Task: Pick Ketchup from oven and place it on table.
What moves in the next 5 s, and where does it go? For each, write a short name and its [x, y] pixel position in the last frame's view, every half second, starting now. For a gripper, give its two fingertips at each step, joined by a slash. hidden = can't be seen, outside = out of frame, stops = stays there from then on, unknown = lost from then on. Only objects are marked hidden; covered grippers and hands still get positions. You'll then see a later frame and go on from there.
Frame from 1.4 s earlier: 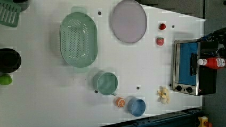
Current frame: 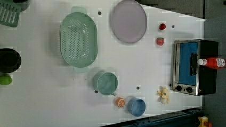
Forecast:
red ketchup bottle: [213, 63] [213, 63] [213, 64] [218, 64] [223, 64] [220, 44] [194, 46] [171, 54] [161, 58] [151, 62] [147, 63]
black robot gripper: outside outside [217, 60]/[218, 74] outside outside outside outside [171, 44]/[180, 56] [163, 45]/[172, 57] [156, 47]/[164, 59] [173, 43]/[180, 57]

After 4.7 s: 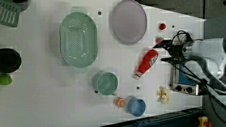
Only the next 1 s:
black robot gripper: [153, 48]/[161, 60] [191, 35]/[198, 50] [211, 29]/[217, 46]

